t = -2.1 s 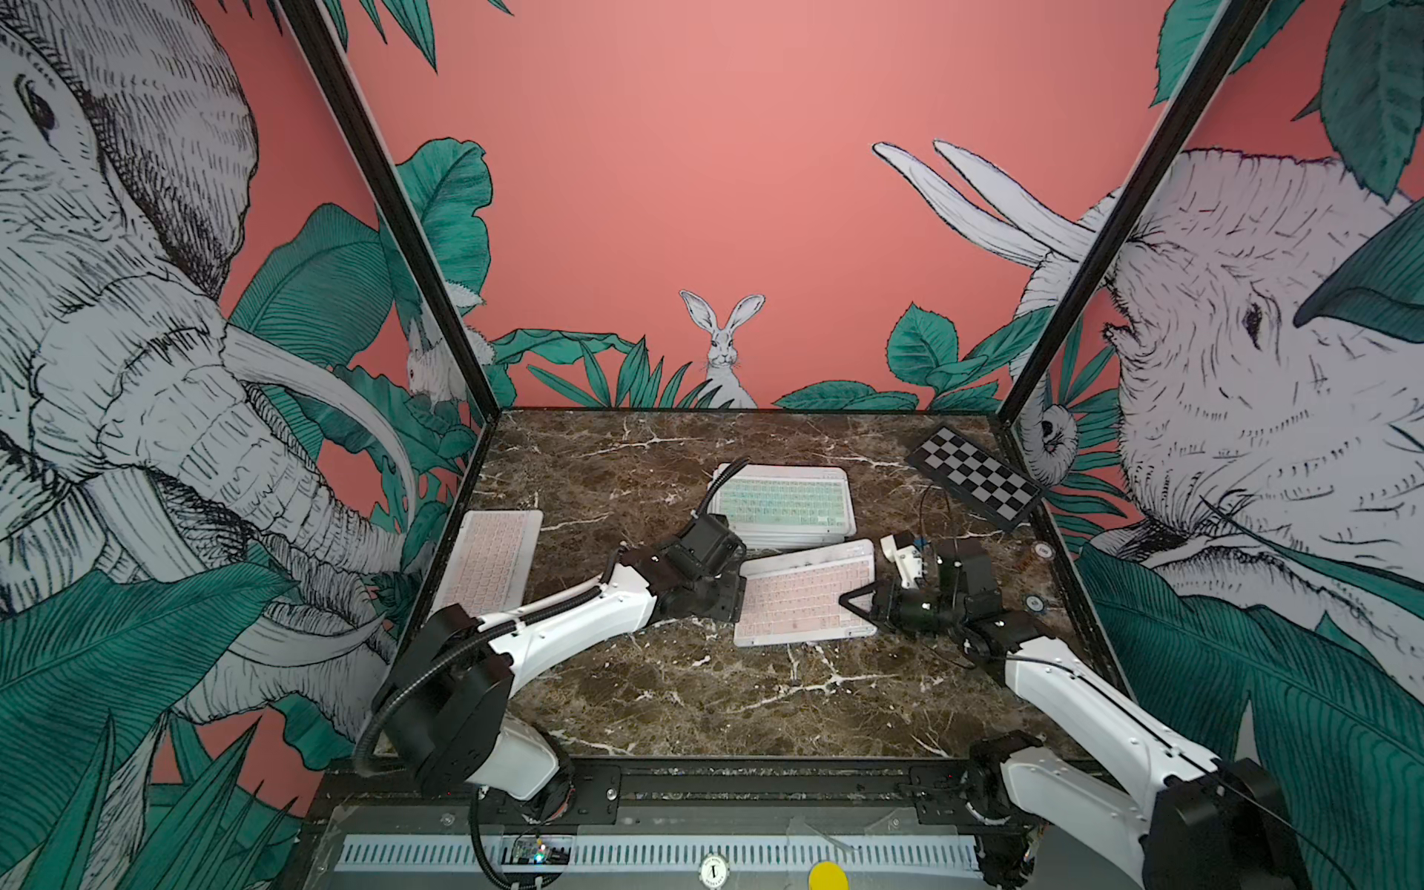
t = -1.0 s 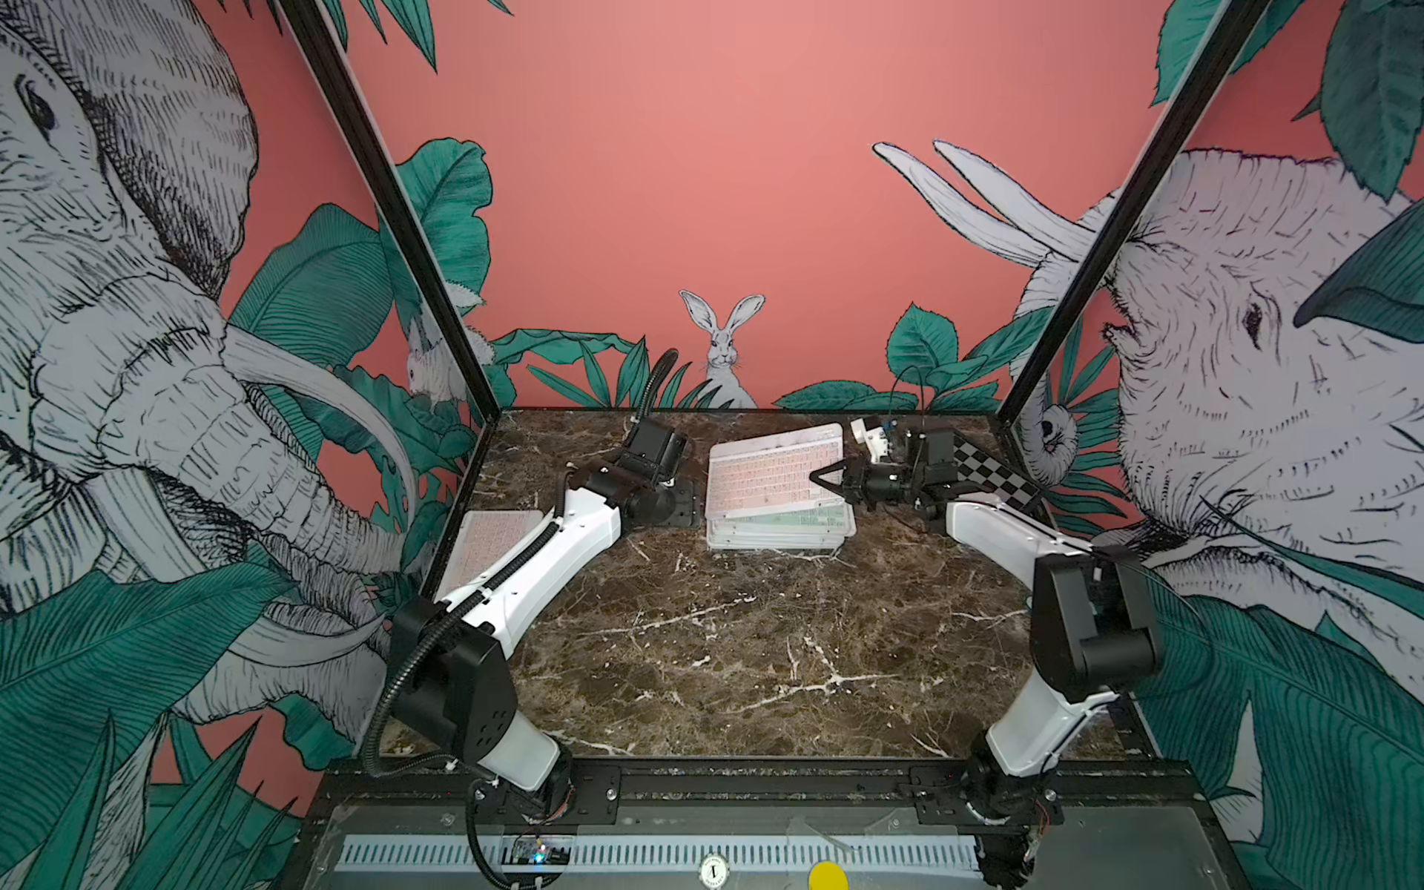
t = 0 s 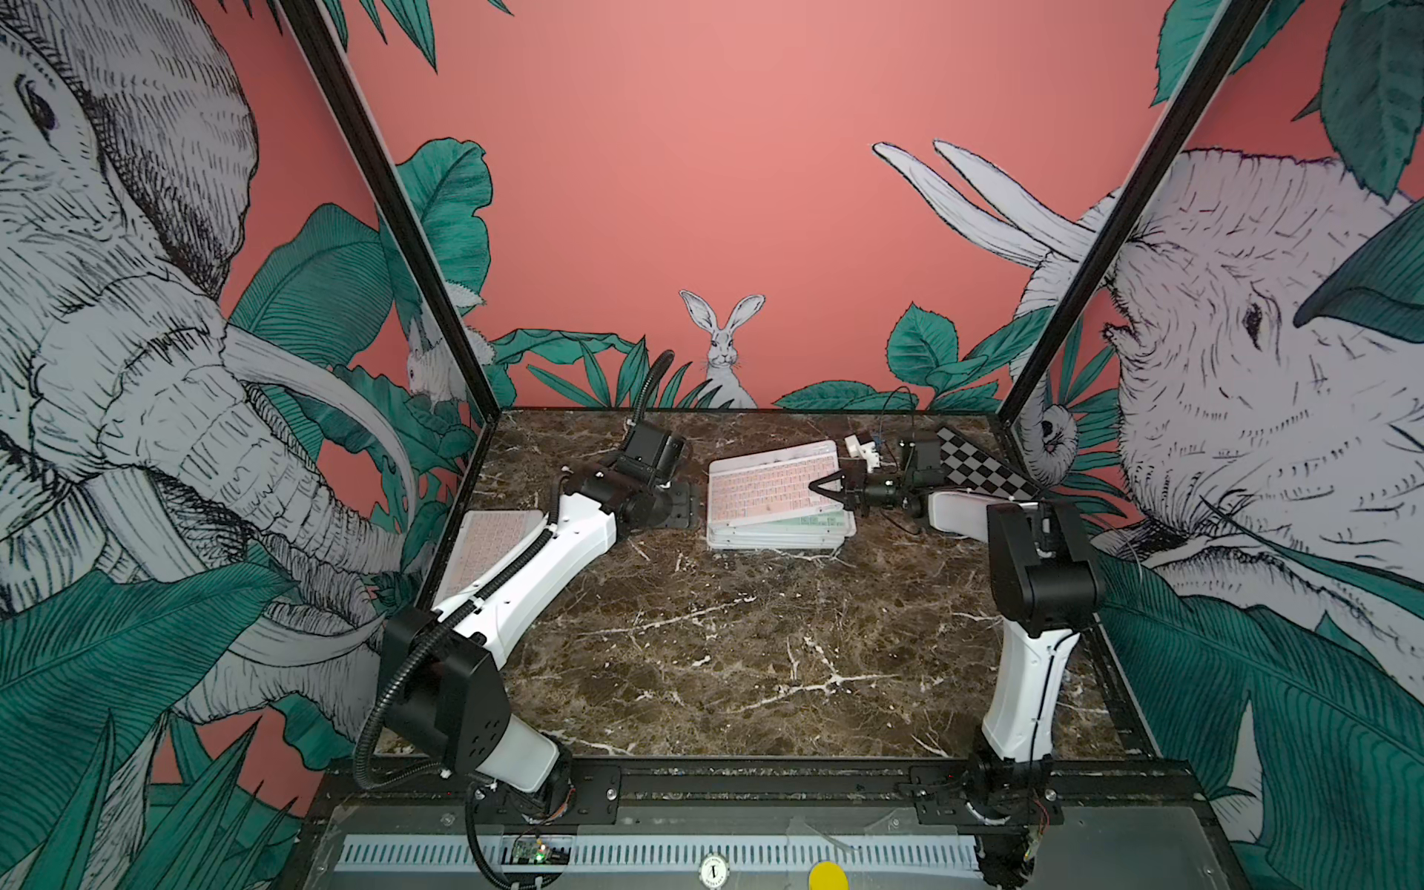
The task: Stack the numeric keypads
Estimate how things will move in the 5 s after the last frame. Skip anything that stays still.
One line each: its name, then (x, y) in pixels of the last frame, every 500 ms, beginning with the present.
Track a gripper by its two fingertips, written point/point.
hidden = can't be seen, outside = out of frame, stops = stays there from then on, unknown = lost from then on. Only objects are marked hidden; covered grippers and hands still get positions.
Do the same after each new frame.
robot's left gripper: (648, 508)/(689, 507) (649, 515)/(689, 514) (650, 516)/(690, 514) (653, 522)/(692, 520) (654, 525)/(694, 523) (656, 526)/(695, 523) (656, 530)/(695, 527) (655, 530)/(695, 527) (647, 529)/(687, 527) (546, 561)/(584, 540) (491, 573)/(528, 549)
robot's right gripper: (811, 486)/(811, 487) (813, 487)/(813, 488) (815, 487)/(815, 488) (818, 487)/(819, 493) (822, 492)/(826, 501) (827, 494)/(833, 503) (831, 496)/(840, 505) (835, 495)/(846, 504) (842, 488)/(854, 495) (815, 496)/(827, 502) (782, 505)/(794, 511)

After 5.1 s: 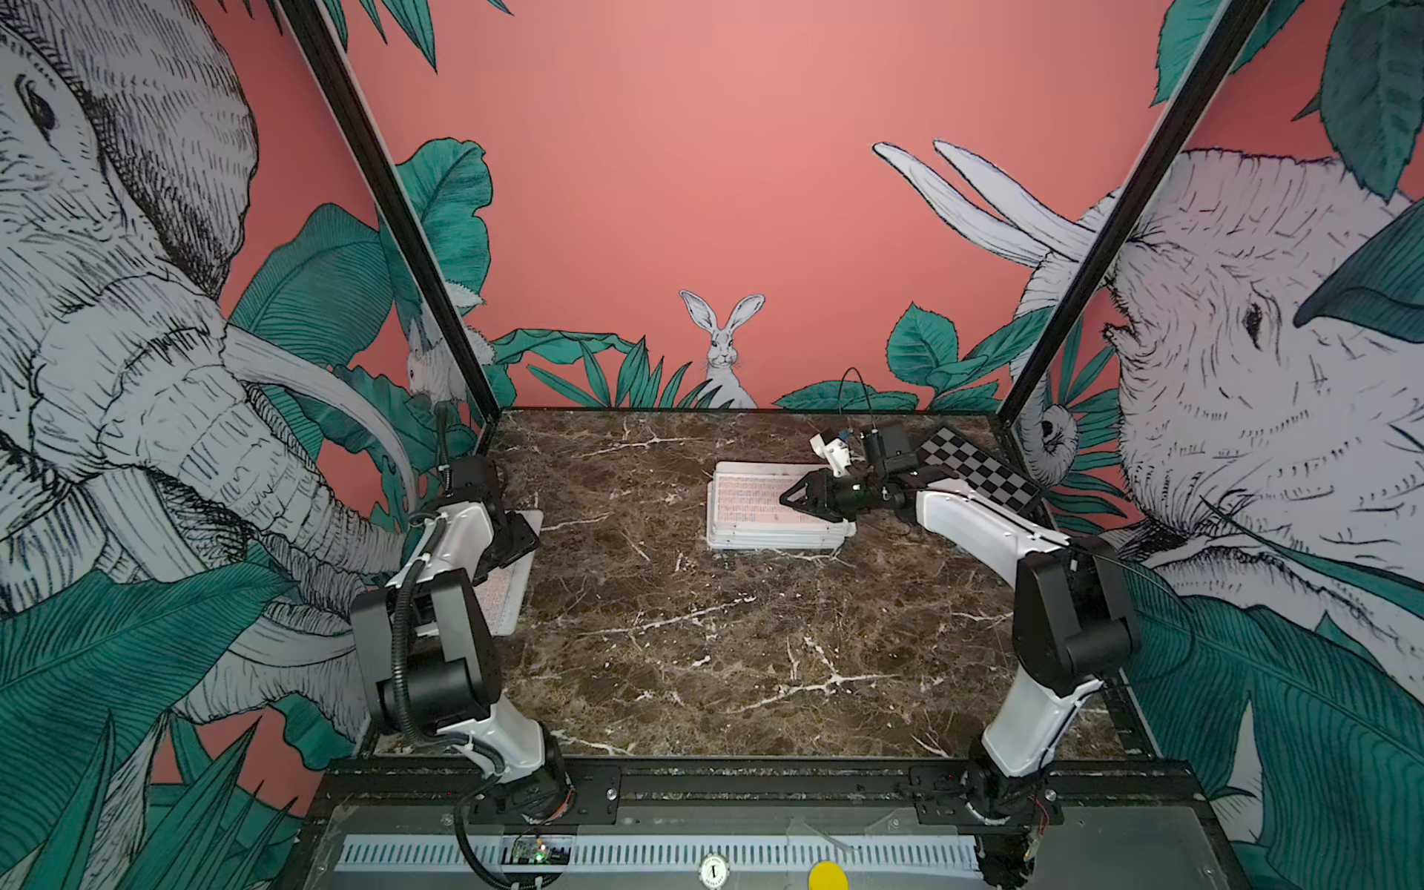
pink keyboard: (487, 570) (488, 570) (490, 570) (530, 564) (569, 565) (576, 565) (576, 565) (584, 578) (605, 594) (643, 612) (703, 611)
robot's left gripper: (486, 572)/(523, 548) (491, 582)/(525, 560) (506, 582)/(540, 562) (547, 575)/(581, 559) (590, 574)/(623, 557) (561, 572)/(597, 557) (566, 598)/(602, 583) (587, 605)/(624, 595) (641, 606)/(678, 604) (701, 612)/(738, 610) (758, 606)/(793, 602)
robot's right gripper: (780, 500)/(792, 505) (772, 485)/(784, 491) (771, 488)/(783, 494) (776, 496)/(789, 501) (785, 506)/(798, 510) (792, 513)/(806, 517) (794, 516)/(808, 520) (799, 526)/(813, 529) (806, 534)/(820, 536) (818, 528)/(832, 530) (842, 521)/(857, 522)

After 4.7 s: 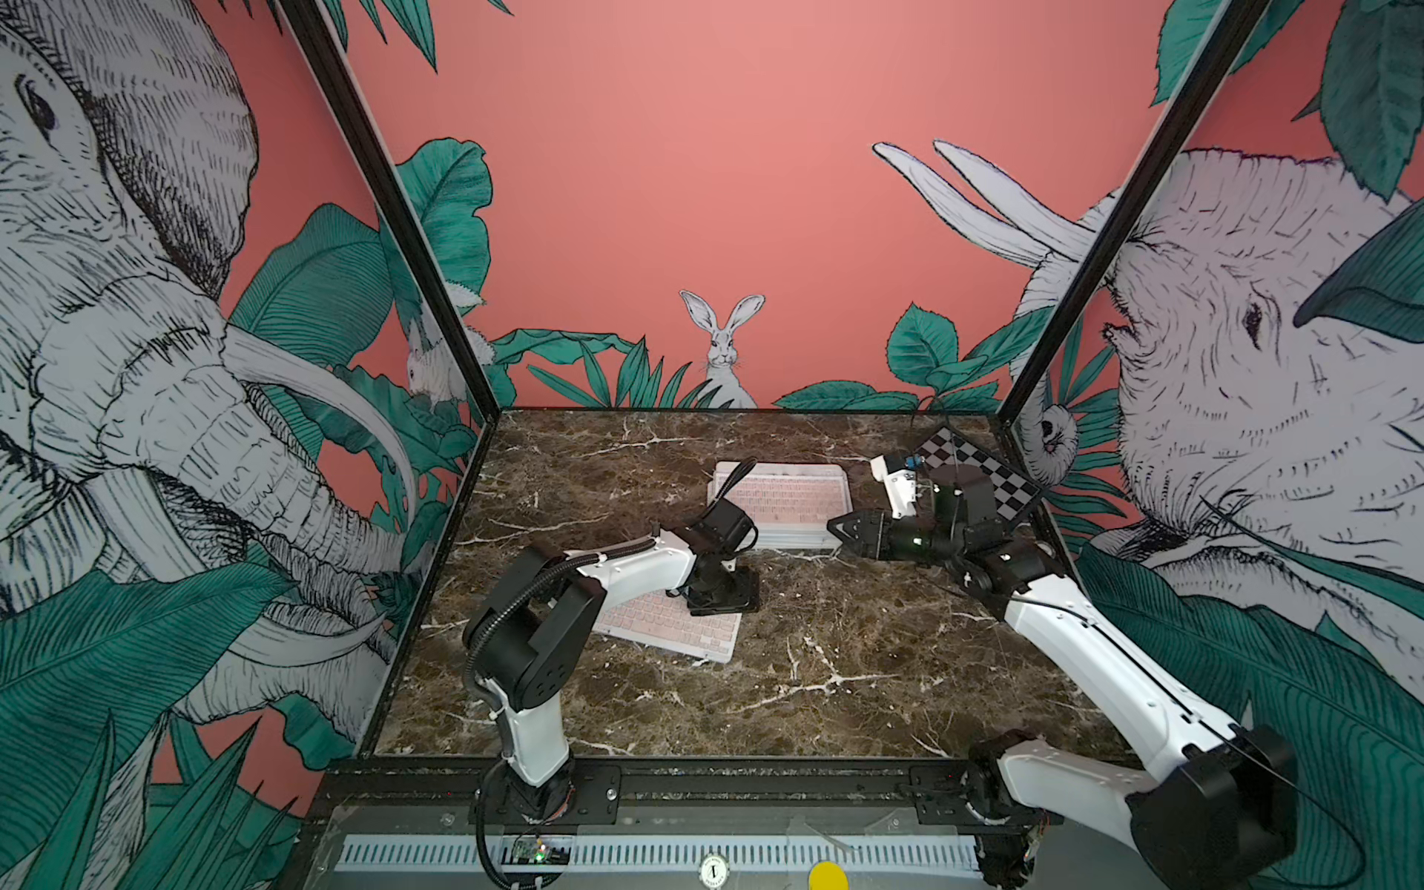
pink keyboard: (665, 612) (728, 610) (743, 610) (743, 610) (743, 610) (747, 610) (756, 610) stops
robot's left gripper: (723, 612)/(759, 610) (780, 605)/(815, 601) (758, 587)/(794, 582) (660, 589)/(696, 579) (662, 605)/(697, 598) (672, 609)/(707, 603) (689, 608)/(723, 604) stops
robot's right gripper: (828, 525)/(843, 526) (855, 519)/(871, 522) (862, 529)/(878, 533) (833, 586)/(853, 589) (822, 610)/(845, 614) stops

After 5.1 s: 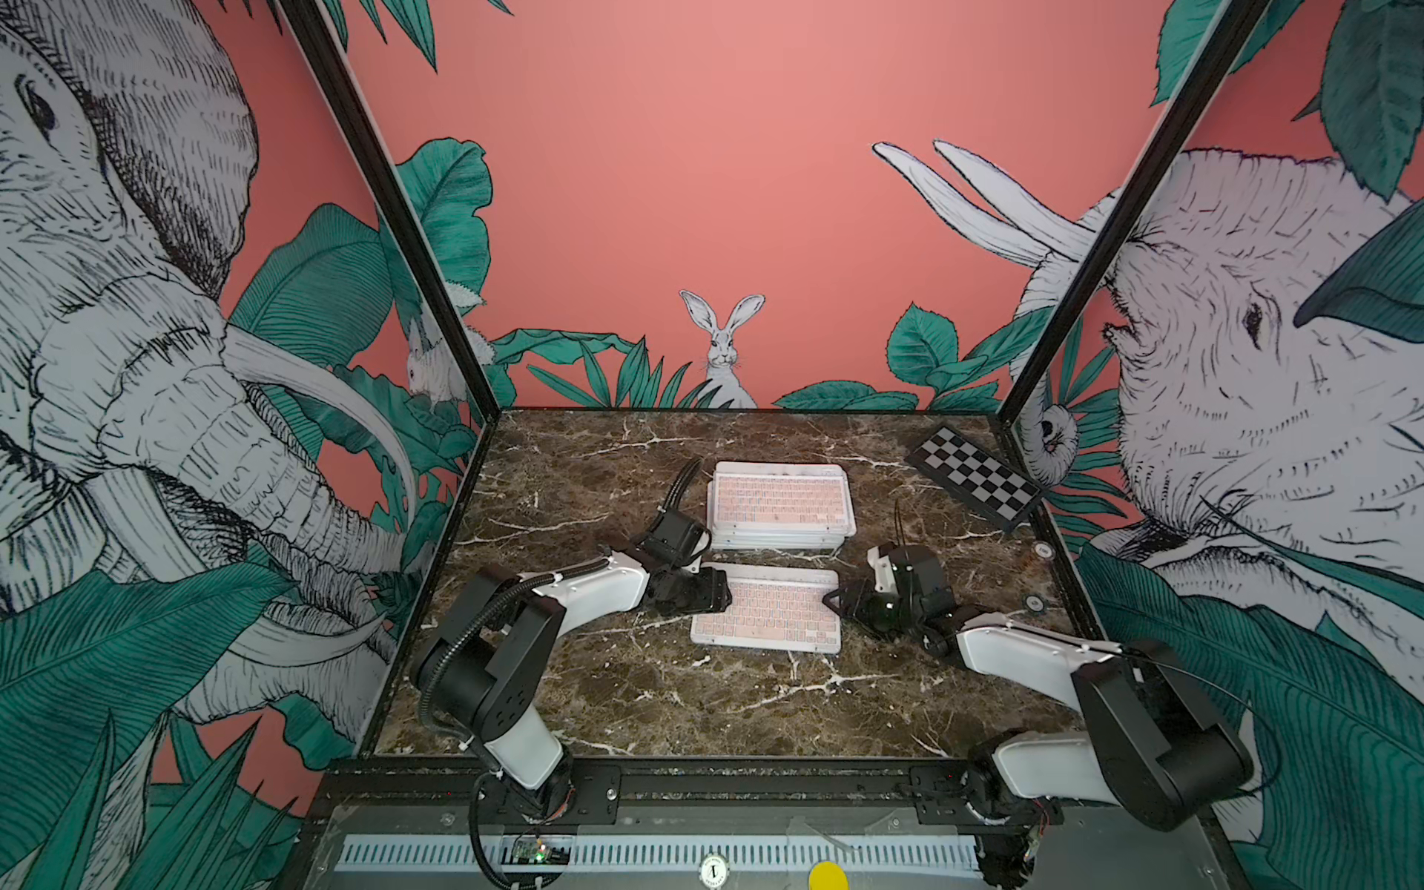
pink keyboard: (765, 607) (768, 603) (768, 607) (771, 610) (775, 612) (779, 614) (776, 613) (786, 611) (794, 599) (794, 580) (795, 553)
robot's left gripper: (697, 607)/(732, 604) (697, 608)/(732, 606) (697, 609)/(731, 606) (705, 606)/(738, 605) (708, 607)/(741, 606) (709, 607)/(742, 608) (706, 608)/(740, 610) (711, 607)/(745, 610) (722, 613)/(755, 617) (703, 617)/(740, 619) (659, 529)/(700, 524)
robot's right gripper: (822, 600)/(837, 611) (823, 591)/(837, 602) (823, 603)/(838, 613) (828, 619)/(847, 627) (836, 625)/(857, 631) (830, 627)/(851, 633) (830, 612)/(845, 624) (826, 620)/(838, 632) (825, 617)/(834, 625) (828, 615)/(828, 616) (831, 558)/(831, 558)

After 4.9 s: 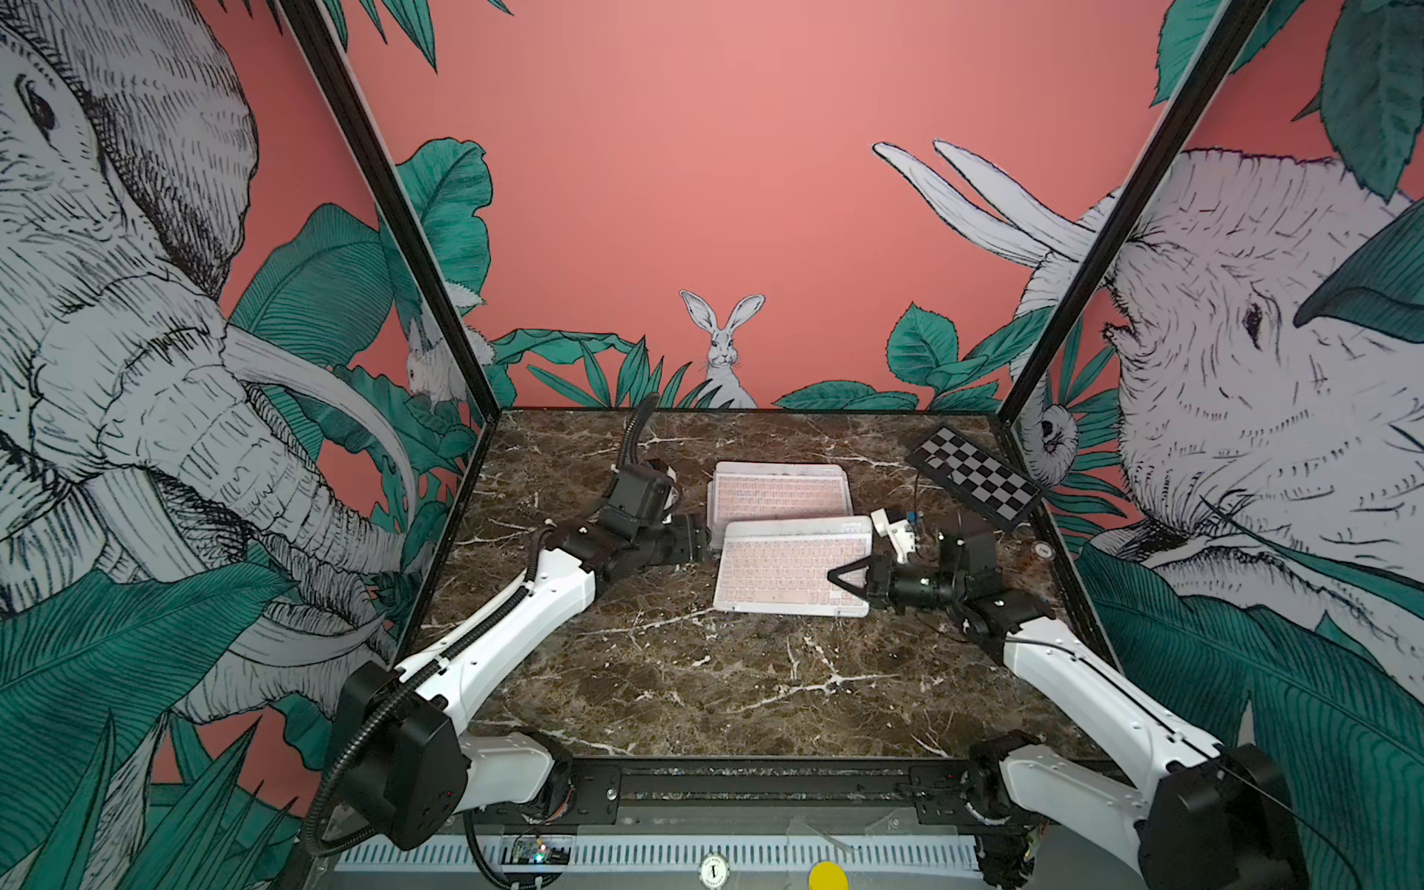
pink keyboard: (794, 565) (797, 505) (797, 469) (787, 469) (786, 477) (785, 484) stops
robot's left gripper: (669, 541)/(710, 536) (651, 510)/(693, 506) (647, 517)/(689, 512) (647, 523)/(689, 519) (648, 524)/(689, 520) (649, 524)/(690, 521) (650, 530)/(691, 526) (650, 534)/(690, 530) (648, 537)/(689, 533) (607, 510)/(653, 507) (551, 492)/(611, 491)
robot's right gripper: (830, 576)/(831, 577) (835, 501)/(835, 502) (827, 478)/(827, 479) (820, 472)/(820, 473) (817, 487)/(817, 488) (817, 487)/(820, 494) (822, 487)/(829, 497) (828, 491)/(839, 501) (837, 493)/(851, 502) (870, 482)/(890, 488) (916, 500)/(957, 507)

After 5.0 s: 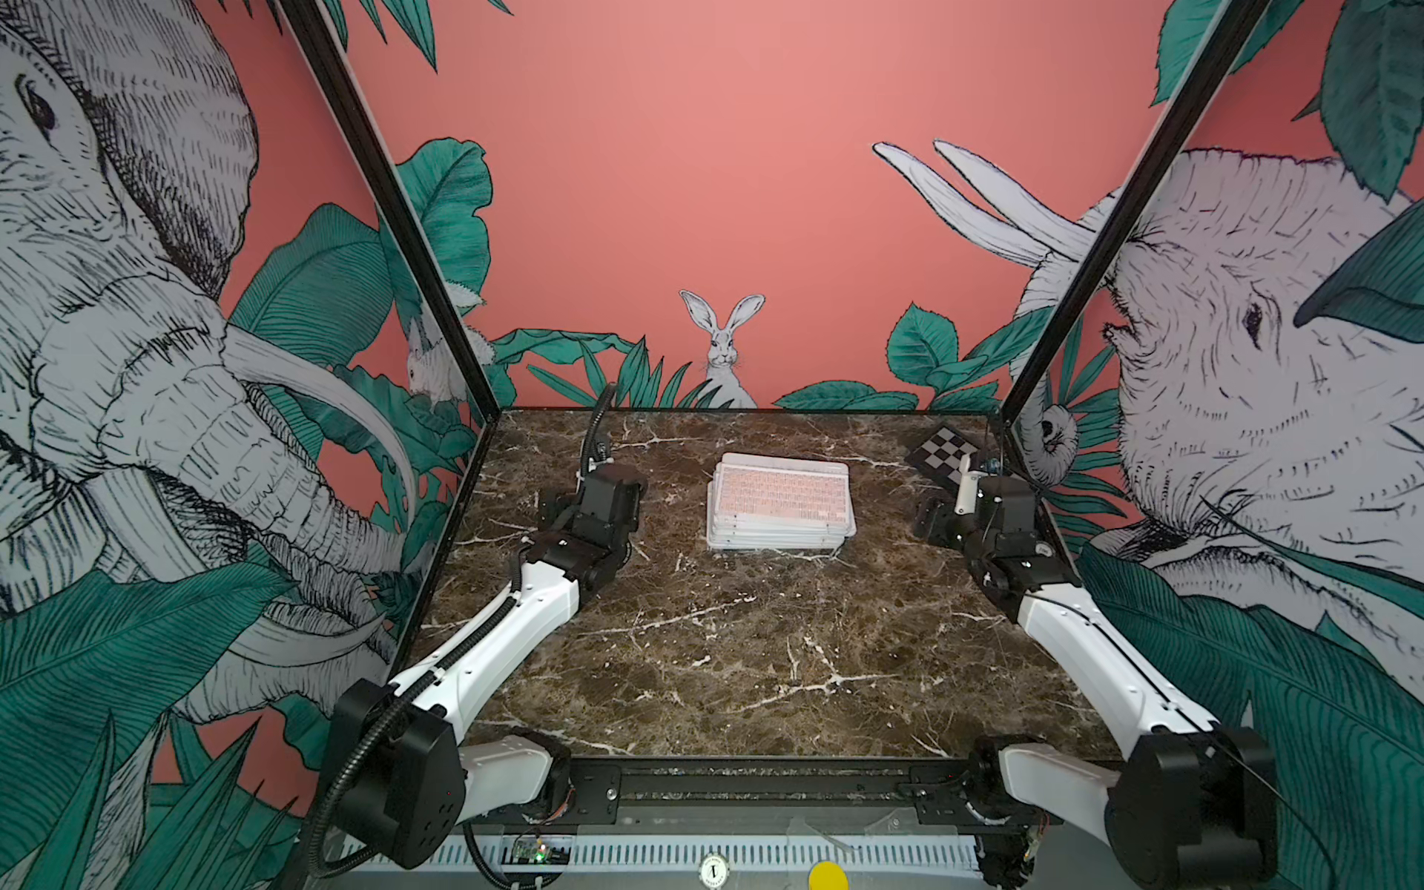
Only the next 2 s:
robot's left gripper: (550, 492)/(610, 490) (523, 508)/(583, 504) (524, 526)/(581, 522) (544, 531)/(598, 533) (545, 526)/(598, 528)
robot's right gripper: (917, 502)/(961, 510) (946, 529)/(1005, 540) (939, 538)/(998, 546) (921, 538)/(977, 541) (920, 532)/(975, 535)

